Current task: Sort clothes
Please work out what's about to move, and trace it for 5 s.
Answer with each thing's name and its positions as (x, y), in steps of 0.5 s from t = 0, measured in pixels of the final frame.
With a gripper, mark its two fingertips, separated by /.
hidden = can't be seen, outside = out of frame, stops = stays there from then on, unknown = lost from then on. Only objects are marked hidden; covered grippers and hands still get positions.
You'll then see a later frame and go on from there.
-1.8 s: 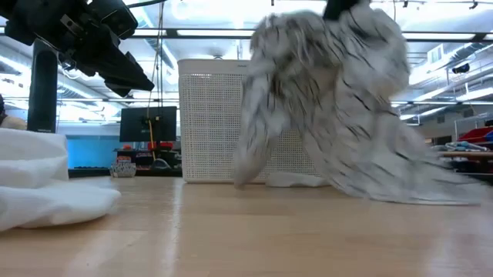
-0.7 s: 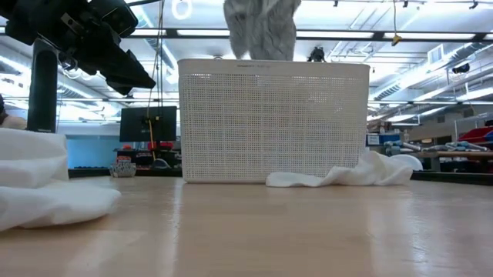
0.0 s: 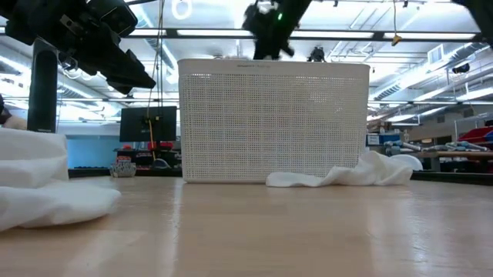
robot's left gripper: (156, 83)/(150, 76) (156, 84)/(149, 77) (156, 84)/(149, 77) (153, 88)/(147, 81) (157, 77)/(151, 68) (165, 64)/(160, 53) (138, 54)/(131, 43) (84, 21)/(80, 10) (45, 37)/(41, 29) (2, 57)/outside outside
robot's right gripper: (252, 73)/(253, 73) (252, 88)/(256, 90) (267, 34)/(275, 42) (293, 4)/(297, 17) outside (312, 17)/(309, 31) (329, 89)/(329, 102) (334, 119)/(336, 126) (325, 105)/(327, 114) stops

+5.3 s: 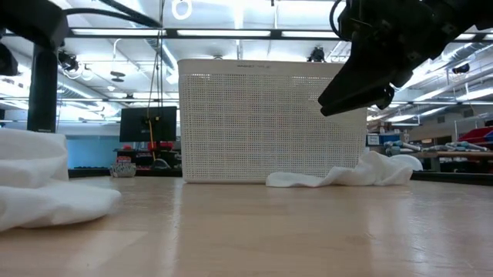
white cloth with tag: (27, 162) (29, 156) (40, 135) (75, 91) (176, 52) (248, 12) (229, 30) (232, 54) (225, 68) hidden (225, 68)
long white cloth: (48, 205) (51, 205) (65, 209) (57, 199) stops
robot's left gripper: outside outside (7, 69)/(7, 69) outside outside outside outside (237, 46)/(237, 46) (233, 106)/(234, 106) (226, 120)/(234, 121) (227, 81)/(232, 80)
robot's right gripper: (323, 102)/(325, 111) (341, 109)/(341, 117) (368, 117)/(366, 126) (362, 122)/(362, 129) (361, 123)/(362, 134) stops

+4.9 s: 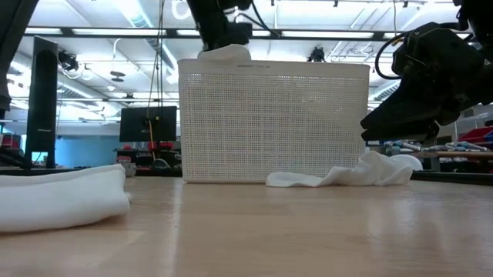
long white cloth: (57, 199) (57, 199) (57, 199) (57, 199) (57, 199) (57, 199) (58, 199) (67, 191) (117, 161) (212, 110) (245, 66)
robot's left gripper: (230, 87)/(235, 87) (231, 35)/(235, 28) (196, 11)/outside (140, 64)/(137, 53) (100, 131)/(95, 123) (78, 174)/(73, 165) (68, 198)/(65, 195) (82, 180)/(82, 179) (149, 101)/(149, 101) (218, 27)/(218, 27) (241, 1)/(241, 1)

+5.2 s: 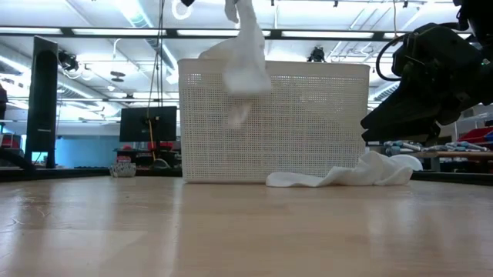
long white cloth: (246, 52) (250, 23) (241, 42) (233, 65) hidden hidden hidden hidden hidden hidden hidden
robot's left gripper: outside outside outside (232, 10)/(232, 10) (228, 58)/(230, 57) (224, 60)/(230, 57) (203, 51)/(208, 48) (194, 17)/(196, 8) (153, 45)/(150, 34) (151, 88)/(147, 79) (140, 105)/(134, 99)
robot's right gripper: (363, 125)/(364, 137) (363, 125)/(364, 137) (363, 125)/(364, 137) (363, 125)/(363, 137) (363, 125)/(363, 136) (363, 125)/(363, 136) (363, 125)/(363, 136) (363, 125)/(363, 136) (373, 148)/(373, 155) (357, 145)/(357, 145) (351, 155)/(348, 151)

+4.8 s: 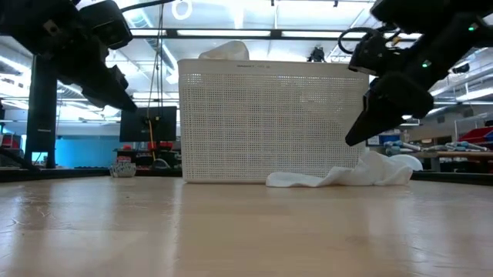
thin white cloth: (351, 173) (340, 174) (330, 174) (330, 174) (327, 175) (327, 175) (327, 175) (325, 176) (299, 162) (251, 75) (266, 14)
robot's left gripper: (139, 107)/(133, 99) (149, 90)/(142, 84) (148, 92)/(141, 85) (149, 91)/(141, 85) (151, 87)/(144, 80) (151, 87)/(143, 80) (150, 87)/(143, 80) (151, 86)/(144, 78) (153, 85)/(145, 78) (166, 85)/(161, 80) (164, 106)/(158, 101)
robot's right gripper: (349, 143)/(348, 140) (349, 183)/(345, 174) (315, 161)/(314, 156) (314, 168)/(312, 162) (312, 171)/(312, 171) (303, 131)/(303, 131) (323, 160)/(317, 151) (314, 189)/(308, 179) (293, 148)/(293, 148) (260, 22)/(260, 22) outside

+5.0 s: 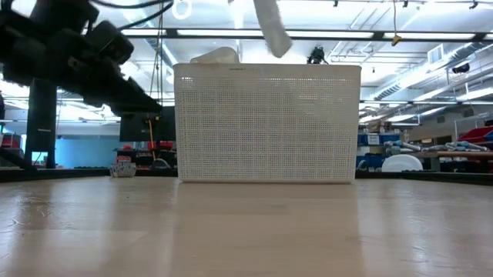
thin white cloth: (266, 14) (265, 41) (267, 68) (271, 75) (270, 74) (267, 72) (267, 72) (267, 72) (266, 71) (271, 70) (283, 69)
robot's left gripper: (164, 106)/(158, 101) (153, 103)/(147, 96) (139, 91)/(131, 83) (129, 67)/(118, 58) (124, 64)/(114, 55) (131, 75)/(125, 69) (132, 68)/(126, 62) (132, 50)/(126, 44) (132, 59)/(126, 53) (132, 75)/(125, 70) (132, 75)/(125, 70)
robot's right gripper: outside (260, 12)/(260, 12) (265, 60)/(265, 60) (269, 78)/(272, 80) (267, 77)/(274, 81) (265, 69)/(272, 73) (264, 68)/(271, 73) (264, 68)/(271, 73) (264, 68)/(271, 73) (264, 57)/(271, 62) (291, 57)/(300, 65)

